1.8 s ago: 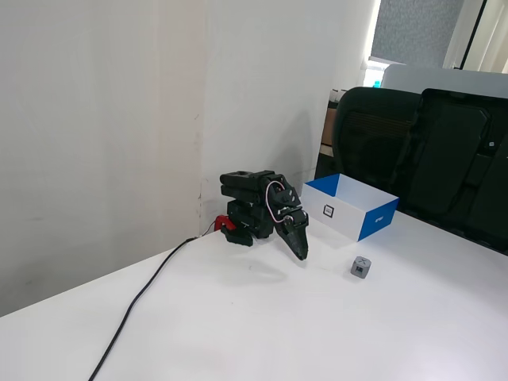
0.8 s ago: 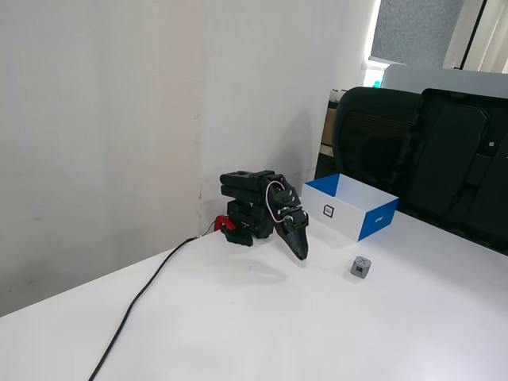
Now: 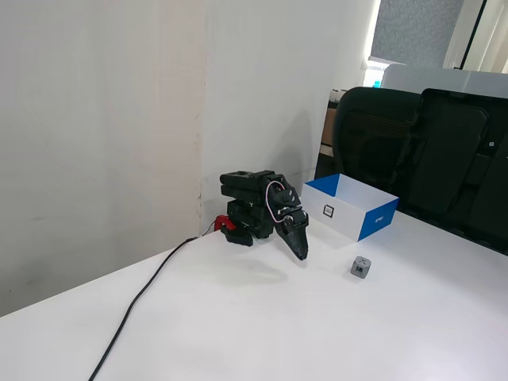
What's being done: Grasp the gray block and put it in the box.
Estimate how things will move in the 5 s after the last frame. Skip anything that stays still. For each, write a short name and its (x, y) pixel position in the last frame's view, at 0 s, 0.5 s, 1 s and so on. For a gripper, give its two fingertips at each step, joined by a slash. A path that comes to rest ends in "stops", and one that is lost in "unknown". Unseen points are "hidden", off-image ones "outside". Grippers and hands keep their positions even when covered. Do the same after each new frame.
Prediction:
gray block: (360, 268) (360, 268) (360, 268) (360, 268) (360, 268) (360, 268) (360, 268) (360, 268) (360, 268) (366, 263) (374, 258)
black robot gripper: (302, 260)/(305, 258) (303, 260)/(306, 257) (306, 255)/(310, 252) (311, 240)/(315, 239) (320, 242)/(325, 242) (330, 247)/(344, 250) (339, 252)/(361, 257) (344, 255)/(369, 262) (347, 258)/(374, 267) (355, 257)/(379, 264) (364, 255)/(384, 260)

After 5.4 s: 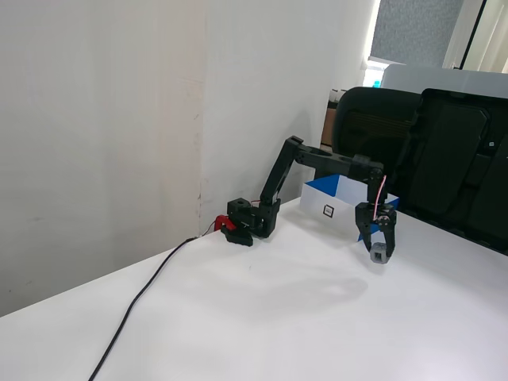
gray block: (379, 253) (391, 198) (364, 183) (353, 181) hidden hidden hidden hidden hidden hidden hidden
black robot gripper: (371, 253)/(388, 256) (382, 200)/(399, 199) (360, 186)/(373, 181) (349, 185)/(360, 178) (358, 197)/(367, 192) (367, 209)/(374, 207) (376, 221)/(381, 221) (361, 225)/(366, 224) (348, 228)/(351, 227) (339, 236)/(342, 233) (331, 245)/(335, 242)

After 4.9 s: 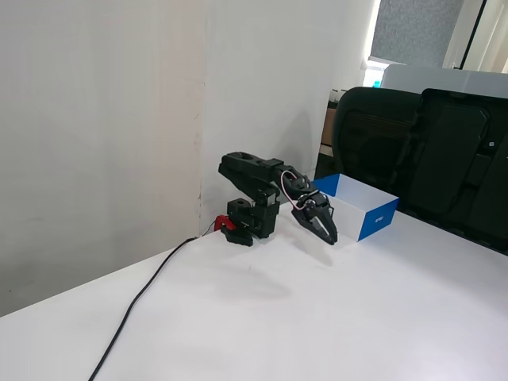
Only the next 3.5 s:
black robot gripper: (332, 244)/(336, 241) (329, 248)/(333, 244) (324, 250)/(327, 246) (318, 253)/(322, 249) (313, 256)/(316, 253) stops

